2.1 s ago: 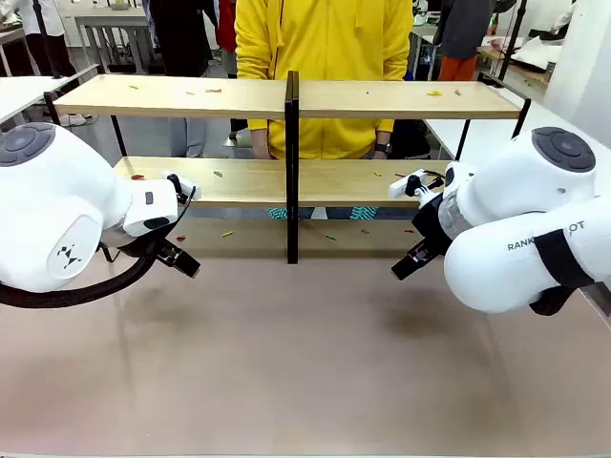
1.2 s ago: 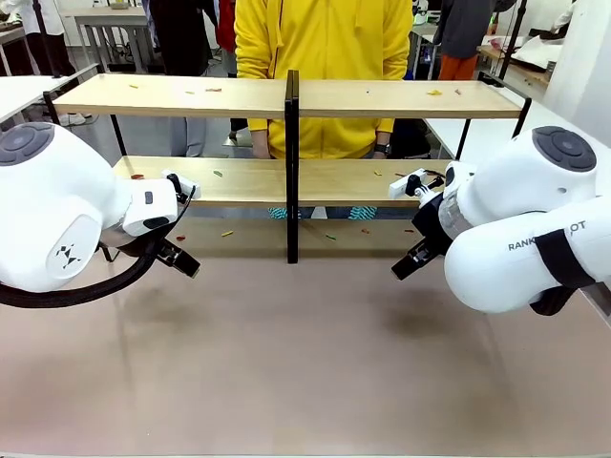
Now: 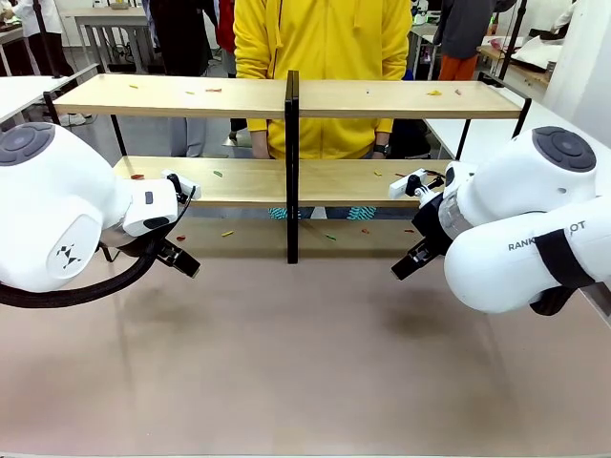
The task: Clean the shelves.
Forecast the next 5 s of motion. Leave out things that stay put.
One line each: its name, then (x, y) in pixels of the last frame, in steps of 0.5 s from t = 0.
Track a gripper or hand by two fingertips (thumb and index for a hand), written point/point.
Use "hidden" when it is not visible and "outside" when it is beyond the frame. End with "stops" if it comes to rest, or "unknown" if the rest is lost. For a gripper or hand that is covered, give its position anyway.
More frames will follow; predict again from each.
turquoise microfiber duster: (366, 196) (366, 196) (367, 196) (368, 196) (360, 167) (351, 139) (360, 71) (369, 2) (369, 1) (387, 2) (409, 11)
left gripper: (198, 269)/(194, 276) (198, 269)/(194, 276) (167, 227)/(164, 234) (16, 131)/(14, 140) outside outside outside outside outside (21, 120)/(19, 129) (21, 99)/(19, 106)
right gripper: (393, 271)/(398, 278) (393, 271)/(398, 278) (416, 237)/(421, 244) (507, 157)/(511, 165) (547, 135)/(550, 143) (587, 114)/(589, 120) (583, 102)/(584, 109) (579, 90)/(579, 97) (576, 92)/(578, 99) (569, 102)/(571, 110) (566, 108)/(568, 115)
hand on the right: (369, 173)/(375, 181) (369, 173)/(375, 181) (371, 173)/(376, 181) (372, 173)/(378, 181) (373, 152)/(377, 160) (373, 131)/(375, 139) (368, 68)/(371, 70) (363, 5)/(368, 0) (367, 3)/(372, 0) (370, 13)/(381, 6) (371, 35)/(382, 28)

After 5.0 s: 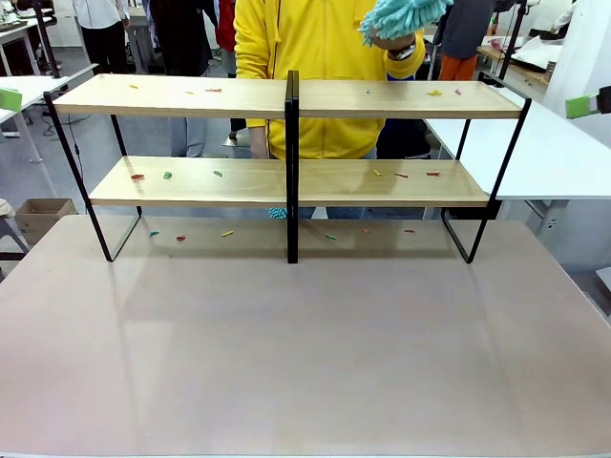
turquoise microfiber duster: (409, 11) (411, 28) (408, 34) (410, 26) (410, 24) (411, 21) (410, 22) (410, 23) (409, 22) (409, 20) (433, 17)
turquoise microfiber duster: (274, 197) (275, 197) (275, 197) (275, 197) (275, 197) (275, 197) (275, 197) (276, 197) (280, 197) (290, 197) (304, 197)
left gripper: (21, 99)/(19, 106) (16, 89)/(15, 95) stops
right gripper: (566, 108)/(568, 115) (561, 112)/(563, 119) (560, 113)/(562, 119) (555, 87)/(563, 101) (538, 29)/(554, 58) (507, 0)/(517, 38) (462, 1)/(468, 44) (433, 1)/(436, 48) (428, 6)/(430, 41) (421, 16)/(426, 27) (425, 19)/(428, 28)
hand on the left: (268, 168)/(263, 177) (269, 168)/(264, 177) (269, 168)/(264, 177) (269, 168)/(264, 177) (270, 168)/(264, 177) (270, 169)/(264, 177) (270, 169)/(264, 177) (271, 169)/(265, 177) (275, 169)/(269, 178) (285, 170)/(279, 179) (299, 173)/(293, 181)
hand on the right: (371, 35)/(382, 28) (373, 51)/(383, 44) (373, 52)/(383, 46) (369, 43)/(381, 39) (373, 40)/(383, 36) (380, 40)/(389, 35) (380, 41)/(389, 35) (381, 41)/(389, 36) (383, 41)/(392, 35) (381, 36)/(392, 32) (374, 57)/(390, 59)

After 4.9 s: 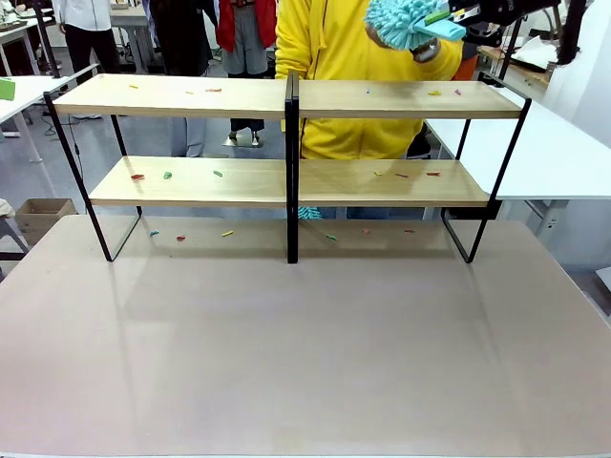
turquoise microfiber duster: (411, 21) (520, 1) (576, 6) (601, 9) (599, 12) (598, 14) (596, 15) (493, 41) (518, 29) (576, 7) (591, 11)
turquoise microfiber duster: (305, 197) (300, 198) hidden hidden hidden hidden (363, 198) (307, 62) (267, 44) (232, 55) (172, 51)
small yellow paper scrap: (189, 93) (189, 93) (189, 93) (189, 93) (189, 93) (189, 93) (189, 93) (189, 93) (189, 93) (189, 93) (158, 93)
salmon paper scrap: (214, 91) (214, 91) (214, 91) (214, 91) (214, 91) (214, 91) (214, 91) (214, 91) (211, 91) (208, 91) (155, 88)
right gripper: (425, 19)/(428, 28) outside outside outside outside outside outside (587, 55)/(592, 60) outside outside outside
hand on the left: (300, 172)/(294, 180) (296, 177)/(289, 186) (280, 209)/(274, 218) (280, 203)/(272, 211) (292, 176)/(285, 186) (296, 168)/(290, 178) (293, 159)/(287, 171) (274, 81)/(268, 91) (252, 47)/(242, 56) (230, 24)/(215, 32) (183, 9)/(167, 15)
hand on the right: (367, 28)/(385, 28) (405, 173)/(411, 183) (394, 206)/(400, 215) (379, 203)/(385, 211) (350, 177)/(353, 187) (333, 159)/(333, 172) (373, 177)/(377, 188) (361, 173)/(365, 184) (356, 175)/(361, 185) (353, 177)/(358, 187) (355, 180)/(360, 190)

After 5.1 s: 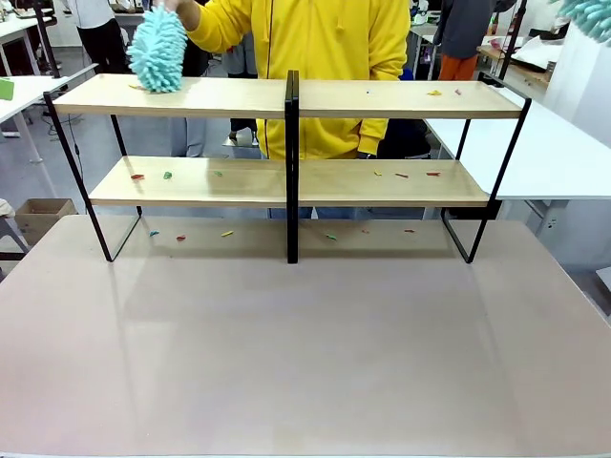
turquoise microfiber duster: (592, 12) (568, 26) (462, 38) (413, 66) (442, 81) (502, 57) (532, 18) (541, 7) hidden hidden hidden
turquoise microfiber duster: (158, 50) (103, 63) (123, 54) (212, 104) (256, 184) (248, 198) hidden (310, 116) (324, 127) (367, 141) (405, 144)
yellow paper strip: (134, 87) hidden (43, 309) stops
small yellow paper scrap: (151, 93) hidden (113, 296) stops
salmon paper scrap: (142, 88) hidden (119, 309) stops
tiny blue paper scrap: (368, 93) (368, 93) (368, 93) hidden hidden hidden (494, 243) stops
crumpled yellow paper scrap: (434, 94) (434, 94) (434, 94) hidden hidden hidden (502, 94) stops
pink paper scrap: (457, 93) (457, 93) (457, 93) hidden hidden hidden (519, 258) stops
right gripper: outside outside (503, 48)/(509, 48) (434, 76)/(443, 73) (463, 92)/(472, 89) (525, 66)/(533, 64) (554, 29)/(561, 29) outside outside outside outside
hand on the left: (172, 7)/(157, 12) (115, 13)/(97, 15) (120, 18)/(109, 27) (179, 79)/(172, 90) (231, 165)/(225, 175) (244, 204)/(239, 214) (249, 182)/(242, 189) (260, 108)/(251, 115) (300, 76)/(292, 85) (342, 84)/(333, 93) (374, 93)/(367, 104)
hand on the right: (356, 180)/(361, 191) (358, 179)/(363, 190) (356, 178)/(361, 189) (351, 178)/(356, 188) (345, 191)/(351, 198) (342, 212)/(349, 215) (350, 205)/(356, 212) (360, 185)/(365, 195) (374, 175)/(379, 186) (381, 173)/(386, 184) (384, 171)/(389, 181)

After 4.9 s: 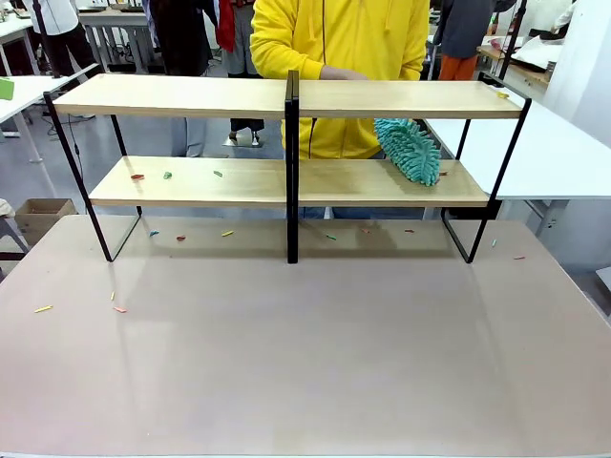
turquoise microfiber duster: hidden (523, 26) (525, 66) (539, 57) (557, 32) (574, 8) hidden hidden hidden hidden hidden
turquoise microfiber duster: (401, 143) (421, 150) (432, 152) (400, 164) (358, 179) (316, 194) (296, 200) hidden (298, 196) (312, 179) (314, 197)
crumpled yellow paper scrap: (502, 94) (502, 94) hidden hidden hidden (528, 254) stops
red paper scrap: (441, 174) hidden hidden hidden hidden (475, 240) stops
right gripper: outside (598, 27)/(604, 28) (587, 67)/(594, 66) outside outside outside outside outside outside outside outside
hand on the left: (369, 88)/(363, 99) (391, 116)/(383, 123) (401, 121)/(394, 129) (376, 134)/(369, 142) (343, 151)/(336, 159) (309, 167)/(303, 176) (286, 191)/(280, 200) (278, 196)/(271, 205) (277, 164)/(267, 172) (294, 128)/(285, 137) (315, 148)/(305, 152)
hand on the right: (384, 171)/(389, 181) (384, 172)/(389, 182) (385, 173)/(390, 183) (388, 174)/(393, 185) (391, 176)/(396, 187) (394, 178)/(398, 189) (389, 194)/(394, 203) (382, 212)/(389, 217) (379, 211)/(386, 213) (388, 185)/(393, 194) (405, 172)/(410, 183)

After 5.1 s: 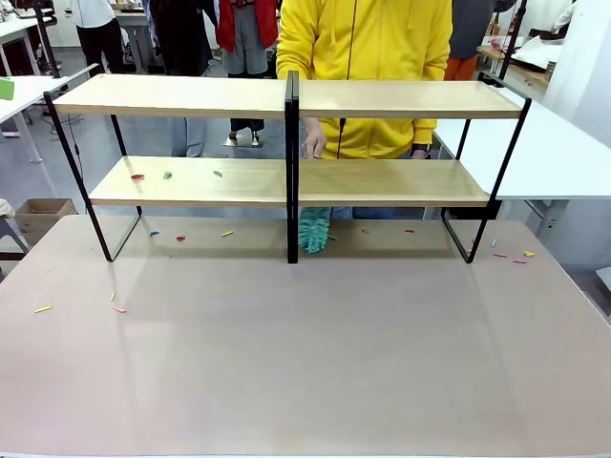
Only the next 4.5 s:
turquoise microfiber duster: hidden hidden (415, 269) (376, 252) (327, 231) (277, 210) (257, 195) (242, 186) (225, 187) (196, 178)
turquoise microfiber duster: (314, 203) hidden hidden hidden hidden hidden hidden hidden (280, 186) (265, 187)
green paper strip: (331, 237) hidden hidden hidden hidden (457, 238) stops
orange-red paper scrap: (366, 231) hidden hidden hidden hidden (468, 231) stops
dark red paper scrap: (410, 231) hidden hidden hidden hidden (454, 228) stops
right gripper: outside outside (579, 263)/(588, 261) (499, 253)/(508, 250) (399, 240)/(409, 237) (299, 227)/(309, 223) (259, 207)/(271, 205) (236, 194)/(250, 194) (219, 195)/(233, 196) (194, 193)/(206, 193)
hand on the left: (319, 155)/(309, 157) (360, 155)/(351, 159) (401, 155)/(393, 160) (398, 164)/(391, 170) (384, 174)/(377, 181) (370, 184)/(364, 193) (316, 201)/(309, 208) (275, 195)/(268, 201) (271, 153)/(263, 161) (261, 135)/(253, 143)
hand on the right: (409, 171)/(413, 181) (411, 170)/(416, 180) (413, 169)/(418, 180) (410, 175)/(414, 185) (405, 181)/(410, 192) (400, 188)/(405, 199) (390, 204)/(397, 211) (378, 214)/(387, 218) (367, 211)/(375, 214) (374, 188)/(379, 197)

